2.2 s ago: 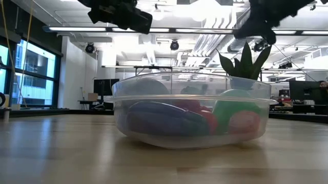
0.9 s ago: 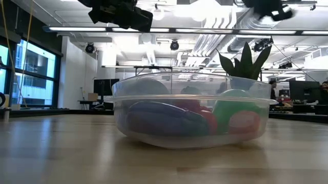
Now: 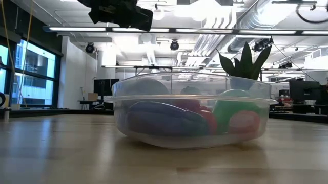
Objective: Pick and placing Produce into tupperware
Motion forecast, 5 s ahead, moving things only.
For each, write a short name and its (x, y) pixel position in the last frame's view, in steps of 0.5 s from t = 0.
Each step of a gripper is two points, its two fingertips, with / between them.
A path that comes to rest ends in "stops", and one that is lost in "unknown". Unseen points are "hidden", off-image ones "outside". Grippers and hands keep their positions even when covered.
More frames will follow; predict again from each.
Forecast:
yellow toy lemon: hidden hidden hidden hidden hidden hidden hidden hidden hidden (327, 117) (301, 116)
robot's right gripper: outside outside outside outside outside outside outside outside outside outside (312, 120)/outside

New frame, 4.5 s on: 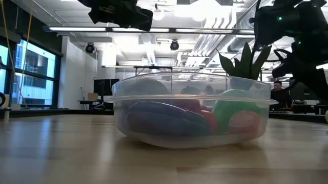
yellow toy lemon: (327, 117) (300, 116) (278, 114) (270, 114) (264, 114) (264, 114) (265, 114) (266, 113) (266, 113) (264, 113) (261, 113)
robot's right gripper: outside (313, 122)/outside (287, 124)/(310, 125) (267, 114)/(286, 115) (263, 101)/(278, 100) (260, 102)/(275, 101) (257, 110)/(272, 109) (259, 114)/(274, 113) (260, 115)/(275, 114) (260, 121)/(277, 119) (260, 123)/(275, 120)

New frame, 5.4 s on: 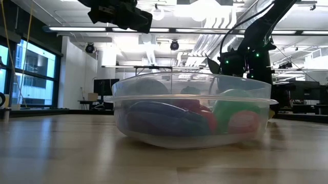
yellow toy lemon: (262, 113) (262, 113) (248, 101) (230, 68) (222, 70) (215, 75) (209, 80) (210, 102) stops
toy pineapple with green leaves: (239, 96) (239, 96) (236, 96) (221, 96) (220, 96) stops
small red toy fruit: (244, 125) (244, 125) (244, 125) (244, 125) (244, 125) (244, 125) (244, 125) (228, 126) (226, 127) stops
robot's left gripper: (146, 22)/(146, 21) (146, 22)/(146, 21) (146, 22)/(146, 22) (145, 24)/(144, 23) (140, 27)/(139, 27) (138, 28)/(138, 28) (136, 29)/(136, 28) (136, 28)/(136, 28) outside outside outside
robot's right gripper: (261, 122)/(275, 119) (260, 123)/(272, 119) (250, 113)/(259, 111) (229, 75)/(239, 77) (203, 25)/(214, 41) (200, 76)/(209, 86) (205, 86)/(215, 95) (200, 81)/(212, 92) (179, 19)/(182, 22) outside outside

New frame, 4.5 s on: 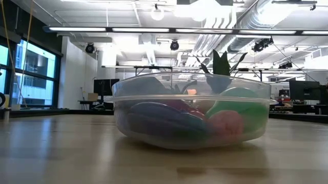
robot's left gripper: outside outside outside (87, 5)/(87, 5) (81, 29)/(81, 29) (84, 61)/(84, 61) (82, 66)/(82, 66) stops
robot's right gripper: outside outside outside (250, 11)/(250, 11) (252, 41)/(252, 41) (252, 45)/(252, 45) stops

